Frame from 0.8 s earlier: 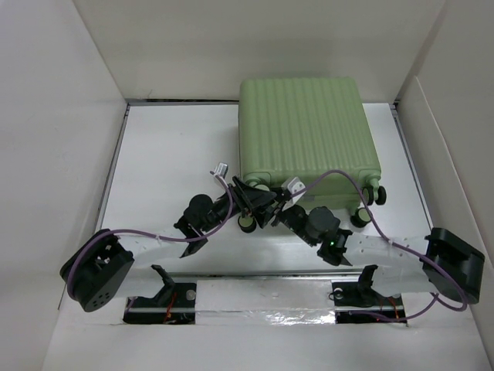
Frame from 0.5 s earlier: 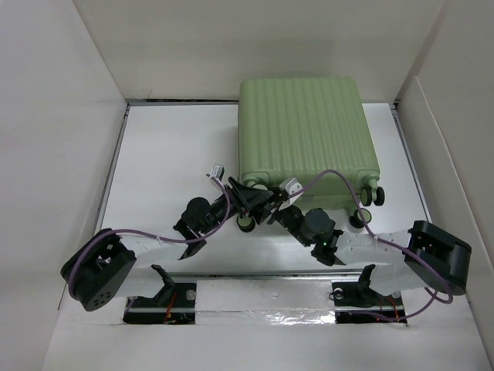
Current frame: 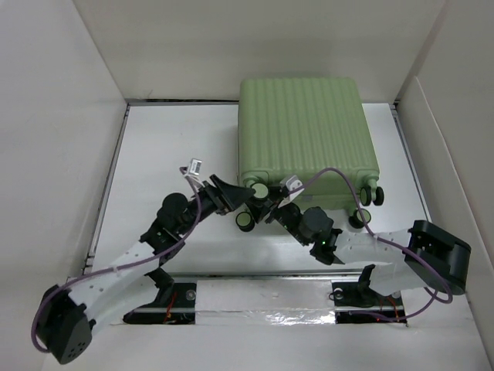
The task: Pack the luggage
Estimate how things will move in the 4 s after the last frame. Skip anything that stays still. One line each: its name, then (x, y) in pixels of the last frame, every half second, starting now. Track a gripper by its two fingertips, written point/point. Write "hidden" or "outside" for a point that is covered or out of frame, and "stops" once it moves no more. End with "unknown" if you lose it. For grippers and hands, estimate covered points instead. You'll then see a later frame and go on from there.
green hard-shell suitcase: (306, 145) (306, 145) (306, 145) (306, 145) (306, 146) (306, 147) (304, 147) (298, 150) (292, 152)
robot's left gripper: (244, 191)/(254, 189) (230, 202)/(232, 202) (240, 205)/(249, 205) (245, 199)/(251, 200) (243, 199)/(244, 199) (230, 190)/(232, 190) (222, 177)/(230, 176) (178, 176)/(196, 162) (172, 160)/(191, 155)
robot's right gripper: (245, 194)/(259, 184) (243, 194)/(257, 184) (242, 195)/(256, 184) (241, 196)/(254, 185) (244, 196)/(257, 186) (245, 203)/(258, 191) (238, 199)/(250, 187) (214, 207)/(233, 187) (296, 170)/(323, 151)

